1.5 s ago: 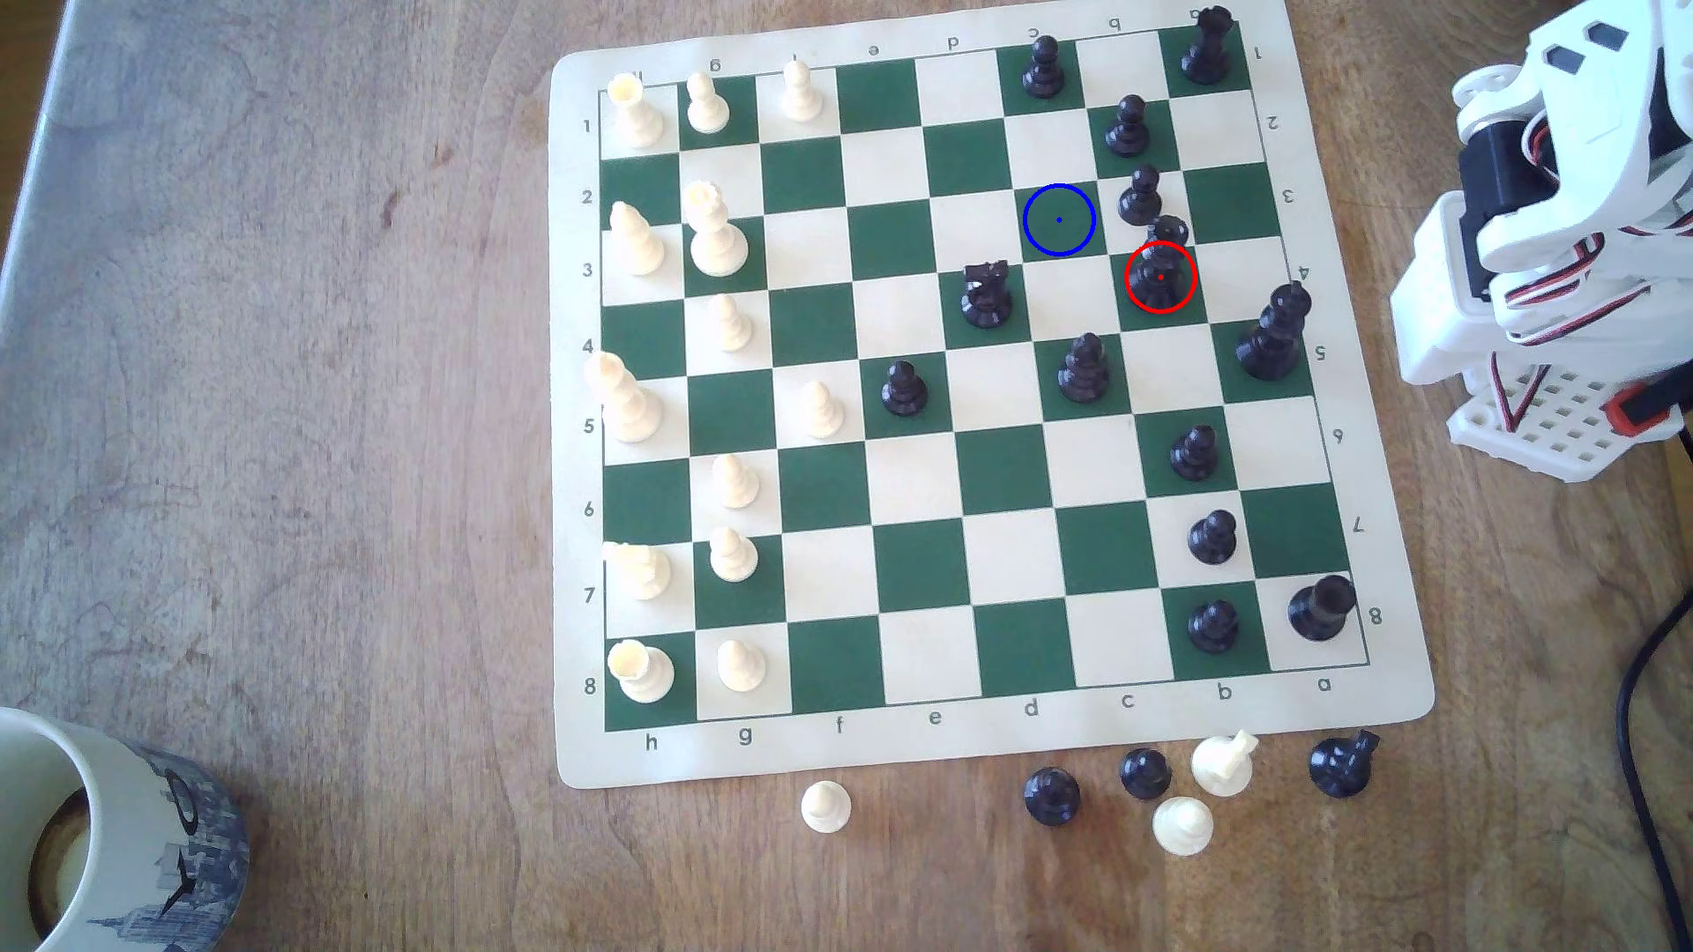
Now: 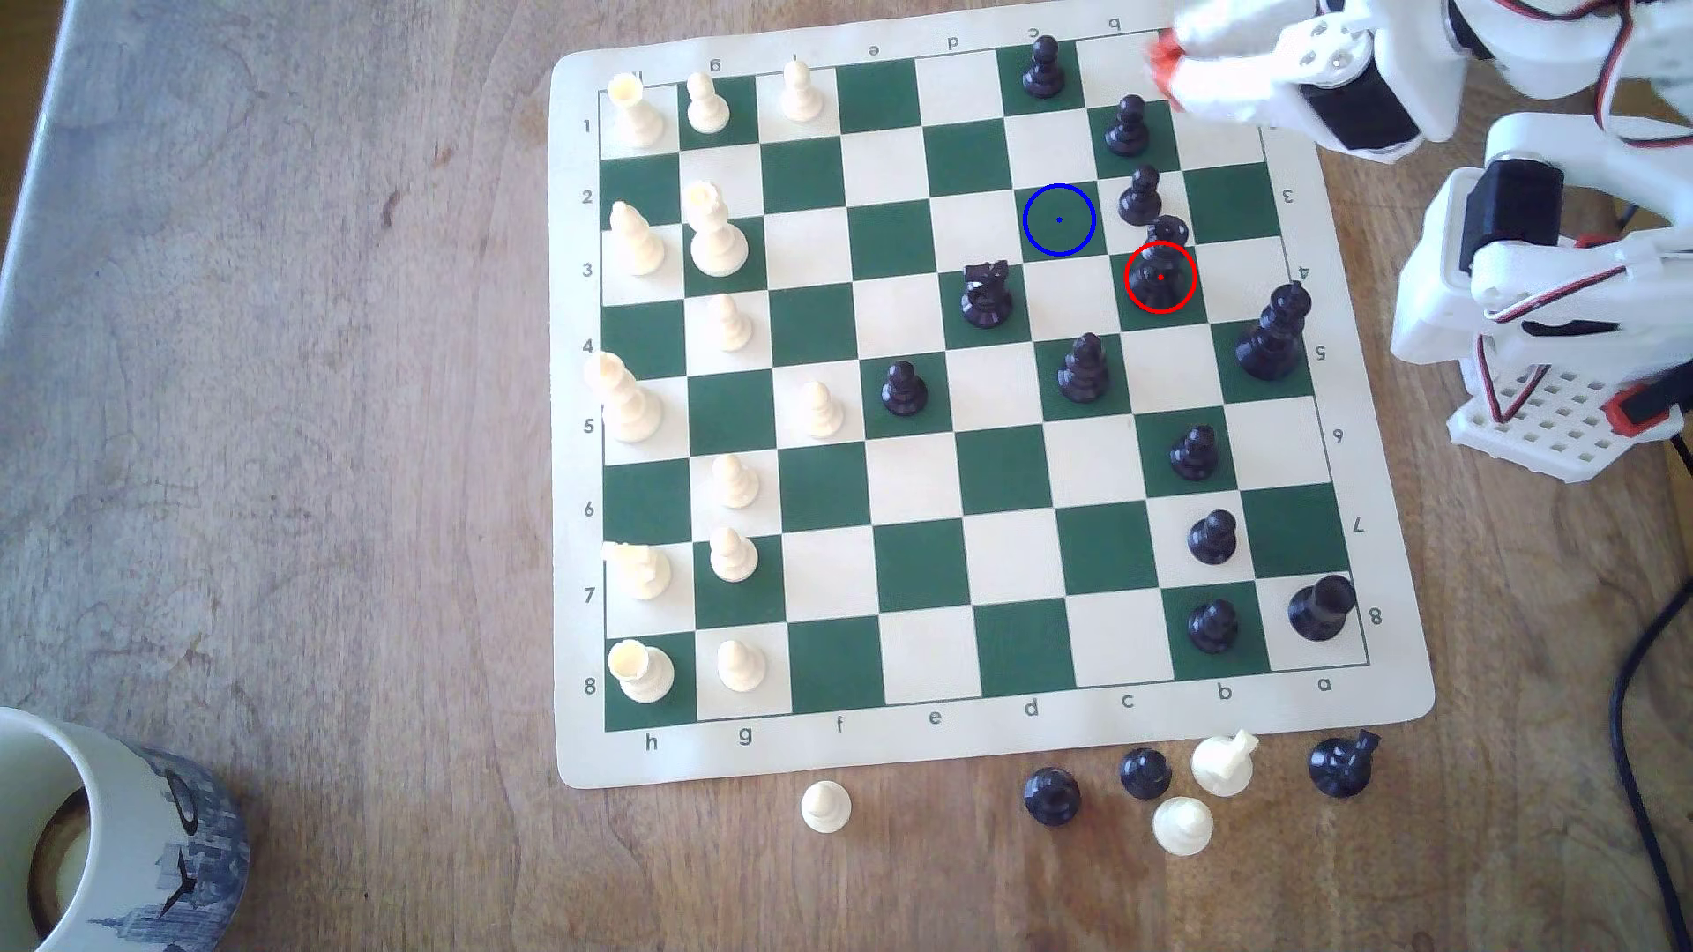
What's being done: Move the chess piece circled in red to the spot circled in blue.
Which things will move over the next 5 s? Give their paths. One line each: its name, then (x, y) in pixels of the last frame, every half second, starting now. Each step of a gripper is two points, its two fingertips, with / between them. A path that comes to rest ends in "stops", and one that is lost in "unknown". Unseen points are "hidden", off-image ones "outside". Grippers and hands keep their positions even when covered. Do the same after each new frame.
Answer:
tall black chess piece: (1161, 262) (1161, 262) (1161, 262) (1161, 262) (1161, 262) (1163, 262) (1126, 200) (1075, 166) (1063, 197) stops
gripper: (1131, 123)/(1131, 122) (1188, 194)/(1198, 162) (1172, 211)/(1185, 173) (1152, 235)/(1164, 200) (1135, 253)/(1144, 222) (1136, 252)/(1142, 229) (1131, 201)/(1136, 180) (1050, 137)/(1058, 118) (1045, 167)/(1053, 150) (1040, 173)/(1048, 154) (1050, 184)/(1058, 166)

